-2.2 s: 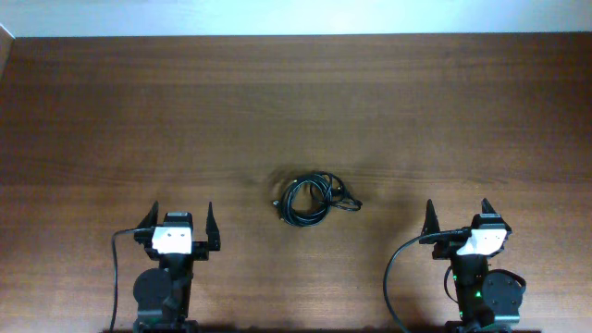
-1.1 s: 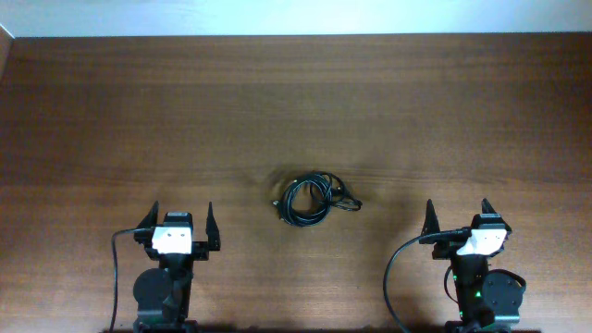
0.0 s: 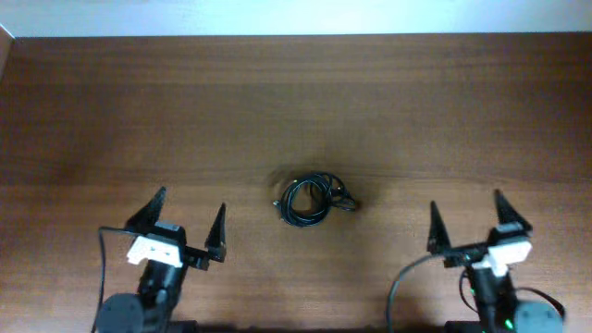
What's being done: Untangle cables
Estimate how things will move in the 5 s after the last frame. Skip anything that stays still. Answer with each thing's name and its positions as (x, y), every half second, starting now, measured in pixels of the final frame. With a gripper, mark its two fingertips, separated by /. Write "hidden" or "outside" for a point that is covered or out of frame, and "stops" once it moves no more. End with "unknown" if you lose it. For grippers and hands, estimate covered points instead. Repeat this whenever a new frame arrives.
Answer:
thin black cable: (318, 198) (318, 198) (318, 198) (318, 198) (318, 198) (318, 198) (316, 200) (298, 205) (281, 140) (263, 125) (265, 136)
long black cable: (307, 200) (307, 200) (307, 200) (307, 200) (307, 200) (307, 200) (305, 203) (293, 210) (273, 143) (253, 126) (257, 138)
black cable with large plugs: (310, 197) (310, 197) (310, 197) (310, 197) (310, 197) (310, 197) (308, 200) (294, 206) (276, 142) (257, 126) (261, 137)
robot's left gripper: (166, 187)/(222, 201) (214, 173)/(259, 221) (235, 194)/(269, 256) (183, 143)/(236, 165) (233, 146)/(266, 162) (237, 149)/(268, 166) (237, 150)/(269, 166) (238, 150)/(269, 167) (236, 160)/(268, 175) (222, 160)/(259, 170) (216, 166)/(240, 146)
robot's right gripper: (432, 202)/(489, 192) (418, 305)/(471, 247) (411, 318)/(459, 254) (411, 146)/(454, 138) (370, 187)/(401, 159) (350, 178)/(367, 149) (351, 218)/(349, 191) (325, 213)/(325, 213) (300, 105)/(300, 105) (284, 104)/(284, 104) (285, 110)/(285, 110)

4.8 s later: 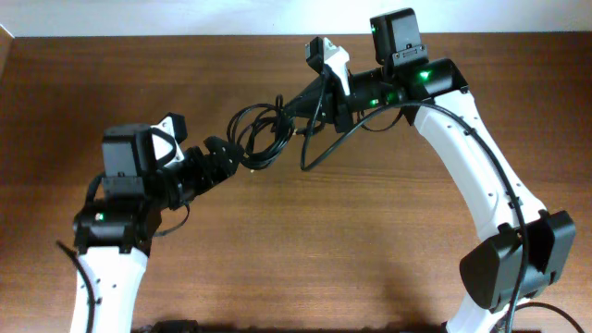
thin black cable: (266, 135) (262, 138) (255, 147) (255, 154) (260, 157) (265, 156) (267, 149) (301, 127) (319, 115) (295, 122) (279, 141)
long black cable: (259, 137) (254, 140) (246, 147) (247, 154) (254, 157) (260, 156) (263, 148) (298, 130) (322, 124) (301, 133) (284, 150)
black cable with large plugs: (263, 136) (257, 139) (249, 148) (249, 156) (257, 160) (262, 160) (265, 151) (296, 129) (313, 115) (289, 121) (273, 141)
robot's left gripper: (213, 169)/(243, 149) (228, 141)/(228, 141) (222, 134)/(222, 134) (221, 151)/(221, 151) (247, 144)/(247, 144) (251, 143)/(251, 143) (254, 130)/(254, 130) (250, 148)/(255, 142) (230, 144)/(263, 139) (237, 130)/(272, 134) (240, 112)/(276, 112)
robot's right gripper: (286, 109)/(286, 109) (274, 119)/(274, 119) (309, 119)/(315, 104) (305, 164)/(303, 148) (274, 187)/(262, 163) (295, 162)/(288, 138) (288, 161)/(288, 161) (332, 89)/(332, 89) (328, 43)/(328, 43) (282, 70)/(282, 70) (252, 84)/(252, 84)

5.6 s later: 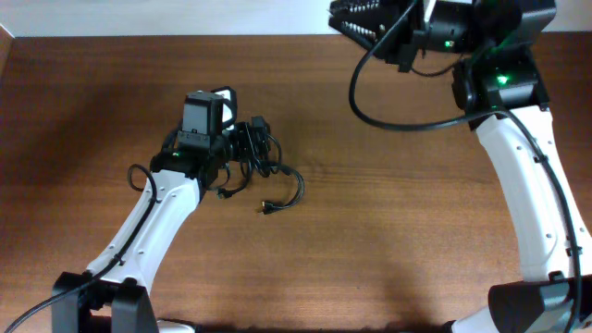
thin black cable: (260, 163) (269, 168) (273, 157) (285, 144) (365, 110) (393, 114) (431, 116) (447, 111) (453, 106) (477, 163) (479, 169)
long black cable: (265, 171) (262, 179) (267, 172) (265, 162) (296, 121) (267, 119) (179, 131) (106, 151) (177, 158) (240, 163) (227, 167)
black cable with large plugs: (253, 165) (260, 166) (262, 163) (268, 150) (331, 110) (312, 112) (292, 125) hidden (173, 163) (256, 152) (239, 156)
robot's left gripper: (229, 135)/(269, 127) (223, 103)/(265, 103) (221, 88)/(261, 90) (218, 82)/(262, 85) (196, 88)/(238, 86) (112, 77)/(156, 65) (24, 79)/(67, 47) (62, 70)/(103, 46) (181, 72)/(219, 64) (216, 84)/(252, 77) (215, 88)/(254, 80)
robot's right gripper: (329, 25)/(330, 14) (325, 99)/(324, 87) (288, 139)/(287, 127) (303, 120)/(303, 120) (434, 101)/(434, 101) (481, 110)/(481, 110) (524, 122)/(524, 122) (518, 116)/(518, 116) (527, 51)/(527, 51) outside (560, 73)/(572, 68)

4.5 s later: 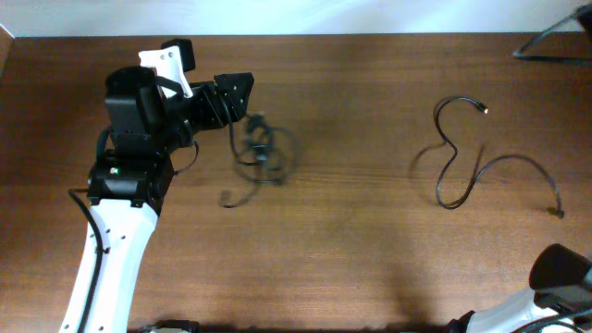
thin black cable: (479, 162) (479, 169) (480, 173) (480, 173) (468, 155) (462, 102) (528, 102) (587, 173) hidden hidden hidden
long black cable: (252, 163) (228, 167) (233, 166) (252, 164) (236, 174) (237, 170) (247, 167) (245, 171) (246, 170) (241, 172) (256, 191)
black cable with large plugs: (266, 151) (241, 155) (245, 155) (261, 153) (233, 161) (239, 156) (256, 154) (250, 160) (252, 158) (248, 161) (277, 186)
robot's left gripper: (216, 84)/(252, 76) (215, 88)/(254, 80) (205, 92)/(246, 83) (203, 92)/(245, 83) (203, 93)/(245, 83) (203, 93)/(245, 83) (203, 95)/(245, 85) (204, 98)/(245, 87) (205, 99)/(245, 87) (198, 90)/(244, 89) (226, 77)/(265, 108)
robot's right gripper: (585, 14)/(585, 14) (567, 68)/(580, 63) (475, 123)/(494, 117) (470, 135)/(486, 138) (434, 167)/(434, 167) (441, 71)/(441, 71) (559, 44)/(559, 44) outside outside (459, 60)/(467, 55) (367, 123)/(371, 111)

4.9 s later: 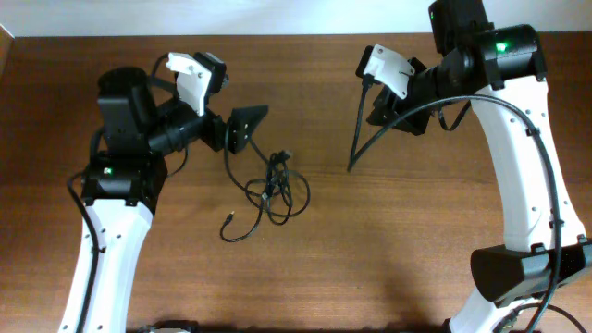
long black cable: (259, 191) (235, 187) (238, 211) (240, 191) (235, 169) (273, 159) (298, 130) (297, 131) (324, 118) (330, 97) (313, 107)
black cable with large plugs: (281, 187) (253, 180) (268, 208) (269, 189) (245, 158) (275, 139) (313, 106) (318, 118) (352, 115) (351, 101) (333, 108)
robot's left gripper: (230, 77)/(268, 106) (241, 66)/(272, 115) (266, 66)/(281, 132) (254, 48)/(278, 99) (249, 25)/(282, 67) (251, 22)/(287, 66) (267, 86)/(295, 118) (245, 69)/(283, 95) (201, 61)/(244, 77) (286, 99)/(287, 148) (297, 105)/(309, 149)
robot's right gripper: (369, 121)/(374, 108) (333, 162)/(329, 150) (292, 186)/(280, 159) (280, 187)/(260, 143) (275, 178)/(257, 133) (270, 135)/(270, 135) (315, 83)/(315, 83) (317, 88)/(317, 88) (350, 81)/(350, 81) (359, 44)/(360, 44) (329, 64)/(329, 64)

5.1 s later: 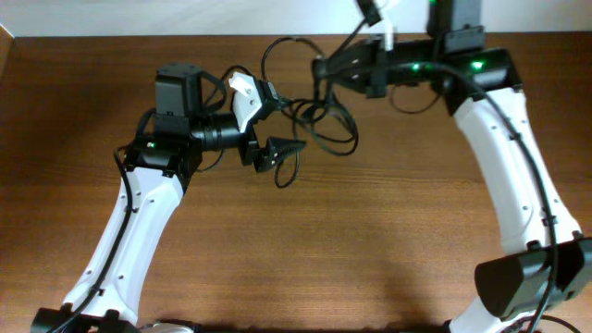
long black cable: (306, 113) (276, 106) (255, 109) (283, 137) (287, 182) (276, 220) stops
black cable with large plugs: (327, 113) (303, 93) (278, 90) (304, 117) (318, 161) (315, 197) (313, 197) (309, 196) (302, 195) stops
robot's left gripper: (291, 102)/(307, 142) (287, 117)/(288, 118) (271, 115)/(271, 115) (301, 141)/(301, 143) (310, 148)/(311, 154) (302, 135)/(306, 147) (233, 80)/(249, 77) (243, 72)/(259, 80) (247, 75)/(262, 84) stops
robot's right gripper: (312, 72)/(312, 72) (304, 55)/(304, 55) (457, 12)/(457, 12) (370, 81)/(374, 74) (337, 91)/(341, 82) (346, 118)/(354, 110) (315, 188)/(318, 179) (294, 216)/(295, 215) (297, 218)/(302, 202) (292, 230)/(296, 215) (287, 224)/(290, 213)

